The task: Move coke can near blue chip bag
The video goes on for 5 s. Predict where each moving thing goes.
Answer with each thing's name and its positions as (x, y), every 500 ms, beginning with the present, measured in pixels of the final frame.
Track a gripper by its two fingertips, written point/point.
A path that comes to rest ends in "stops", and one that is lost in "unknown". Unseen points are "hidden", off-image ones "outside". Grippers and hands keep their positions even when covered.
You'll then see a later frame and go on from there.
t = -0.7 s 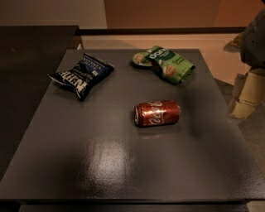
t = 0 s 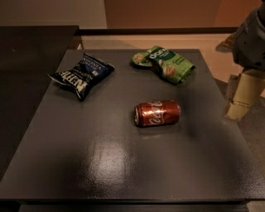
red coke can: (157, 113) (157, 113) (157, 113) (157, 113) (157, 113) (157, 113) (157, 113) (152, 109) (142, 95) (132, 82) (123, 77)
robot gripper: (228, 121)/(217, 49) (212, 121)/(201, 52) (196, 121)/(186, 55) (184, 124)/(175, 60) (181, 131)/(170, 72) (176, 137)/(165, 84) (169, 131)/(162, 94) (161, 121)/(159, 96) (150, 107)/(150, 83) (140, 94)/(141, 72) (130, 89)/(131, 67)

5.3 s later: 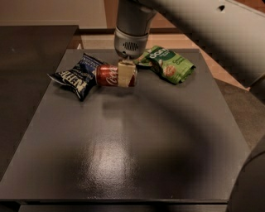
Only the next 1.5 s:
robot gripper: (123, 87)/(125, 66) (122, 88)/(124, 68) (121, 89)/(123, 69) (121, 91)/(123, 72)

